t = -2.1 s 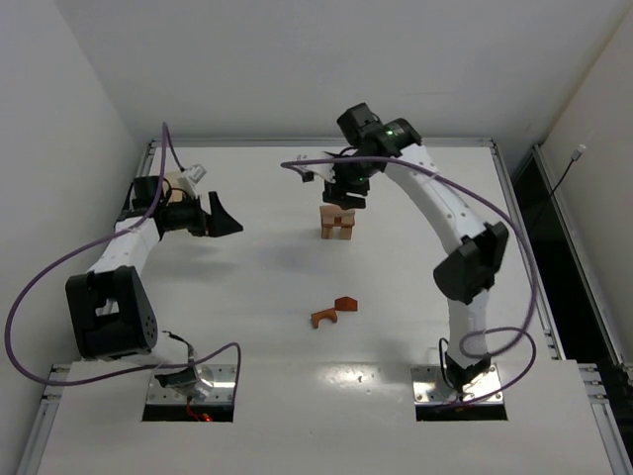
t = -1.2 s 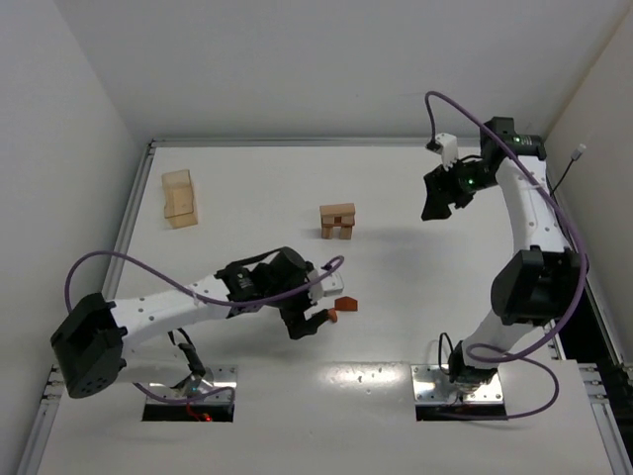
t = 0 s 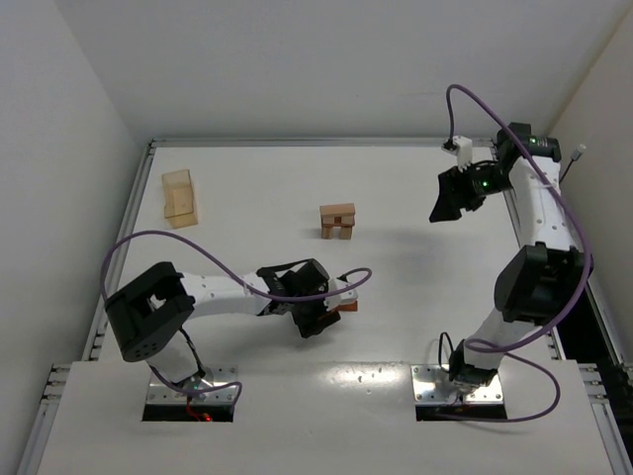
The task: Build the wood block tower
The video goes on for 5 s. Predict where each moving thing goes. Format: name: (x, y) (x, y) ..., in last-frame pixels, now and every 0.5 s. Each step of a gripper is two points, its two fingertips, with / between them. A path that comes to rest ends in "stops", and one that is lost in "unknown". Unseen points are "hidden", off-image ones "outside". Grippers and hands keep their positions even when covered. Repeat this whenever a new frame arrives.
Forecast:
red-brown arch block: (323, 318) (318, 308) (306, 294) (295, 290) (301, 288) (296, 295) (299, 288) (303, 282) stops
robot's left gripper: (313, 315)/(319, 332) (317, 318)/(319, 324) (296, 294)/(298, 301) (288, 284)/(289, 290) (293, 283)/(294, 288) (288, 289)/(288, 294) (292, 279)/(293, 284) (294, 277)/(294, 283) (294, 276)/(295, 282) (294, 274)/(295, 279) (295, 271)/(296, 281)
robot's right gripper: (431, 218)/(443, 209) (430, 215)/(441, 207) (404, 214)/(411, 204) (335, 253)/(333, 241) (321, 268)/(318, 258) (317, 279)/(316, 268) (308, 283)/(309, 268) (305, 284)/(307, 268) (305, 283)/(307, 270) (304, 286)/(305, 278) (305, 284)/(306, 279)

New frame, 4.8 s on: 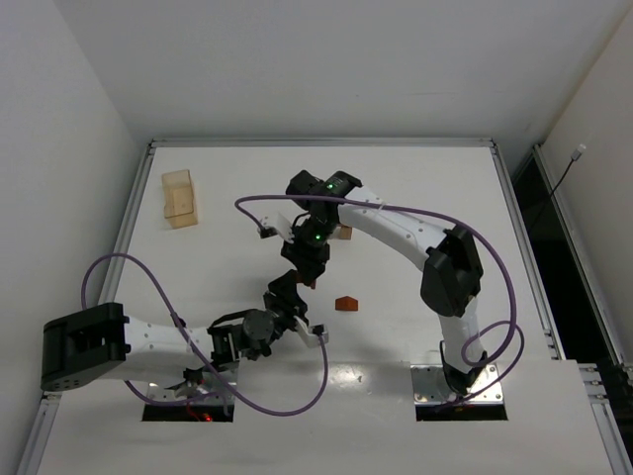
red-brown arch block: (305, 280) (309, 277) (338, 209) hidden (341, 198) (339, 198) (338, 201) (337, 203) hidden hidden (337, 206)
robot's left gripper: (295, 274)/(296, 279) (284, 250)/(297, 278) (268, 265)/(287, 297) (250, 246)/(275, 271) (251, 247)/(276, 262) (254, 248)/(279, 261) (255, 250)/(280, 263) (255, 252)/(280, 265) stops
robot's right gripper: (305, 284)/(305, 278) (314, 284)/(314, 278) (344, 216)/(345, 210) (355, 191)/(353, 184) (350, 199)/(348, 192) (344, 199)/(342, 192) (346, 200)/(345, 193) (345, 205)/(344, 198) (342, 206)/(342, 199) stops

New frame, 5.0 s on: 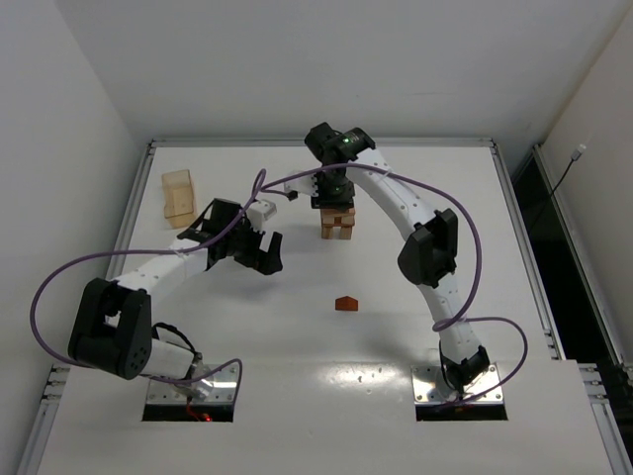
robot's left gripper: (258, 256)/(282, 268) (258, 257)/(282, 269) (253, 256)/(278, 267) (263, 262)/(285, 280) (312, 298)/(312, 319) (342, 284)/(339, 304) (345, 295)/(341, 318) (351, 295)/(348, 314) (349, 302)/(348, 309) (337, 253)/(338, 261) (324, 193)/(325, 200)
robot's right gripper: (342, 209)/(341, 201) (341, 214)/(339, 192) (346, 210)/(345, 182) (407, 214)/(418, 186) (427, 225)/(447, 209) (447, 215)/(469, 204) (446, 216)/(466, 207) (445, 217)/(465, 207) (444, 218)/(464, 209) (436, 217)/(452, 207) (424, 217)/(440, 204)

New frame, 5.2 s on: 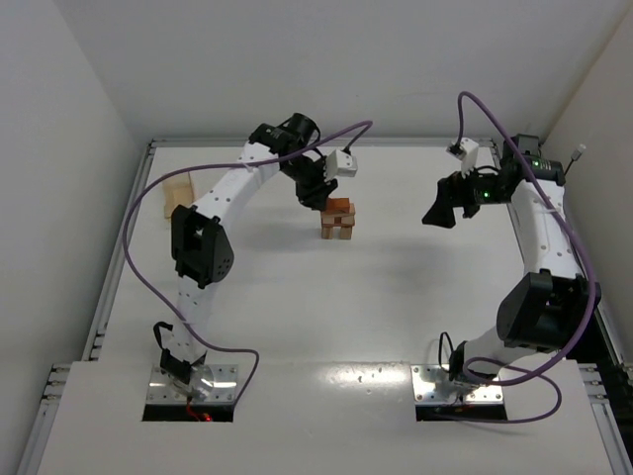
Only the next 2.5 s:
robot's left gripper: (326, 203)/(326, 209) (329, 205)/(329, 211) (339, 196)/(339, 203) (341, 198)/(342, 204) (342, 197)/(342, 204) (339, 185)/(343, 213)

